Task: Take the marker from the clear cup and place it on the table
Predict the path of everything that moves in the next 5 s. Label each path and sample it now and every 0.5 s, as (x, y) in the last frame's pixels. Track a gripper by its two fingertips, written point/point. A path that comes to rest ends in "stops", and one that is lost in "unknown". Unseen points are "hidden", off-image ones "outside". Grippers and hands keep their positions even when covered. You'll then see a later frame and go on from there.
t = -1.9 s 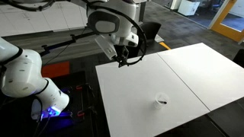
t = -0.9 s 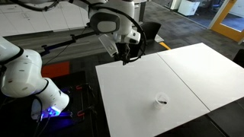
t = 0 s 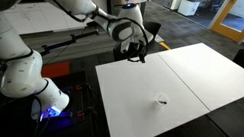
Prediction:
gripper: (144, 62)/(143, 53) (151, 66)/(152, 57) (152, 68)/(155, 59) (152, 74)/(160, 66) (149, 80)/(160, 74) (153, 85)/(165, 81) (156, 86)/(169, 81) (156, 89)/(170, 84) (157, 92)/(172, 91) (158, 93)/(172, 93) (156, 94)/(169, 93)

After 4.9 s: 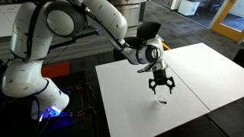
gripper: (156, 94)/(170, 93) (156, 95)/(166, 94) (156, 96)/(164, 95) (155, 97)/(164, 96) (160, 96)/(165, 96) (163, 97)/(169, 96) (164, 97)/(169, 97) (162, 99)/(168, 98) (161, 100)/(166, 99) (162, 102)/(167, 101) (164, 102)/(167, 101)

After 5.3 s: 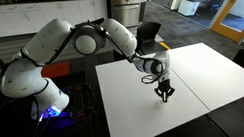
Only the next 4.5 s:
black marker: (164, 101) (164, 99) (163, 95) (161, 90) (156, 80) (150, 72) (143, 73) (137, 77) (134, 83) (131, 91)
gripper: (164, 101)/(166, 101) (165, 99)/(167, 99) (163, 95)/(165, 95) (161, 88)/(164, 88) (157, 78)/(160, 77) (150, 70)/(152, 69) (142, 73)/(144, 72) (138, 78)/(139, 77) (137, 81)/(138, 80) (136, 82)/(141, 80)

